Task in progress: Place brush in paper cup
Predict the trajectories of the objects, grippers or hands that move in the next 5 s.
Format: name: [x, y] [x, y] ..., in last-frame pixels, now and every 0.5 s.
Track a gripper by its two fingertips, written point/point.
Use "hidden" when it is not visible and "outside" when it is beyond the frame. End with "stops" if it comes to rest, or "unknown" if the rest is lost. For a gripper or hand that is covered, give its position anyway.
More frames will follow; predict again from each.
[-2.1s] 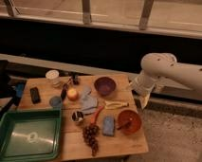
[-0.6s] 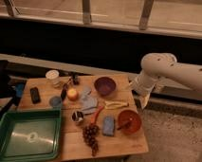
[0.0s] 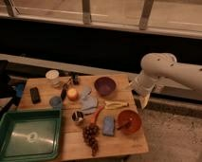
robot's right gripper: [126, 91]/[145, 107] [118, 88]/[137, 102] [99, 84]/[118, 95] [86, 83]/[105, 92] [89, 85]/[108, 94] [87, 83]/[106, 91] [71, 78]/[90, 85] [58, 75]/[76, 81] [58, 76]/[76, 82] [57, 78]/[74, 84] [59, 79]/[76, 85]

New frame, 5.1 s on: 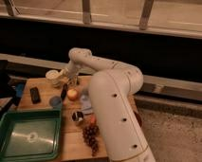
robot's right gripper: [59, 79]/[76, 85] [59, 79]/[76, 84] [59, 81]/[76, 86] [57, 83]/[74, 87] [57, 84]/[73, 88] [61, 86]/[69, 88] [64, 87]/[66, 87] [62, 86]/[68, 88] [57, 84]/[73, 89] [57, 80]/[75, 85] [56, 74]/[75, 79]

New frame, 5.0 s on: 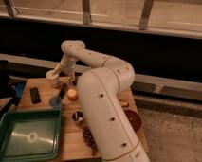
white paper cup: [53, 78] [55, 78] [58, 78] [60, 78] [53, 80] [54, 79] stops
robot's right gripper: [56, 74]/[75, 79] [57, 79]/[75, 84] [57, 82]/[75, 86] [56, 77]/[74, 82] [52, 73]/[71, 77] [55, 79]/[73, 83] [57, 82]/[74, 85] [58, 84]/[75, 87] [60, 87]/[73, 89] [64, 88]/[68, 89] [65, 85]/[66, 85]

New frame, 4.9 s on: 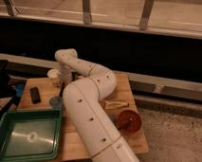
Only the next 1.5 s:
black-handled dish brush: [67, 84] [65, 78] [63, 74] [59, 72]
robot's right gripper: [65, 86]/[66, 87] [63, 79]/[64, 79] [61, 75]/[62, 75] [56, 72]/[57, 72]

